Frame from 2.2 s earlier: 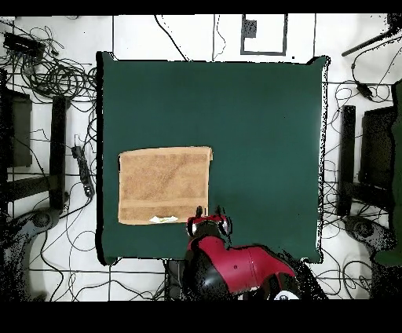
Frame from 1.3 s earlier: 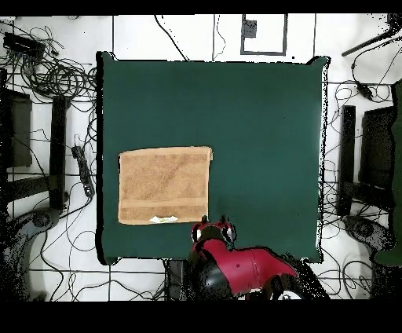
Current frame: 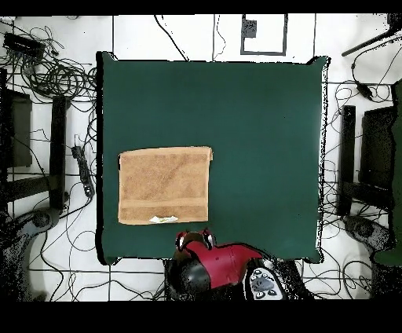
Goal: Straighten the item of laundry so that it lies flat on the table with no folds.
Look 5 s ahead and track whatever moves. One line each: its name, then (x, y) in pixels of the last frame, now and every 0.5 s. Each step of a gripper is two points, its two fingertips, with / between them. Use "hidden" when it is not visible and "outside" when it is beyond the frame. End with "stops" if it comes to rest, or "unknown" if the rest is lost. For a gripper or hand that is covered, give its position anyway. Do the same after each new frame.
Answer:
gripper: (187, 229)/(199, 228) (180, 225)/(192, 224) (176, 224)/(188, 223) (173, 225)/(184, 224) (172, 224)/(184, 224) (173, 222)/(185, 222) (172, 217)/(184, 217) (167, 211)/(179, 211) (164, 205)/(176, 204) (157, 197)/(169, 195) (159, 198)/(171, 195)

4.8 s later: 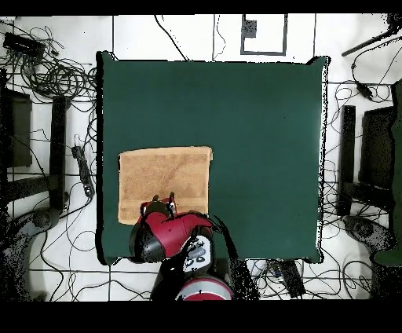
gripper: (156, 196)/(168, 194) (161, 197)/(173, 195) (167, 195)/(179, 193) (164, 201)/(175, 199) (165, 214)/(176, 211) stops

